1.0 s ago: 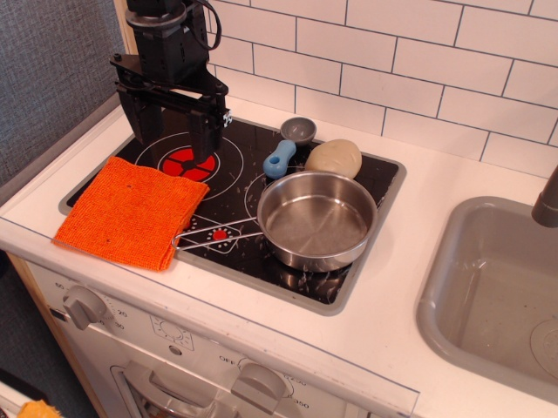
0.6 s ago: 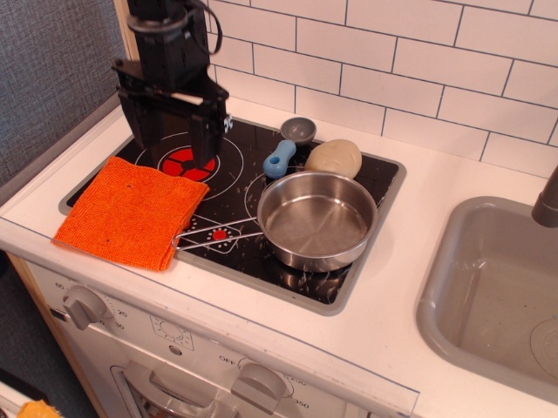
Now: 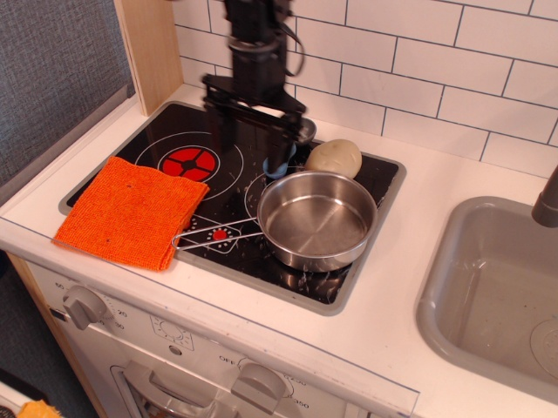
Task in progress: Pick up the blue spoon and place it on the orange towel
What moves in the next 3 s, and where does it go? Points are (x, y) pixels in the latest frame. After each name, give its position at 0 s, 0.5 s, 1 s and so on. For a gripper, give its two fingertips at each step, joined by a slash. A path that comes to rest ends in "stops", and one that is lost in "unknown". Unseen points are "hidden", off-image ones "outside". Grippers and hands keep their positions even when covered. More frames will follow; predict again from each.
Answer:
blue-handled spoon: (289, 145) (286, 142) (281, 125) (203, 153) (126, 180) (126, 194) (127, 207)
black robot gripper: (223, 149)/(276, 169) (246, 159)/(292, 174) (258, 149)/(285, 158) (177, 177)/(205, 187) (95, 206)/(126, 216) (98, 188)/(139, 204) (100, 171)/(153, 192)

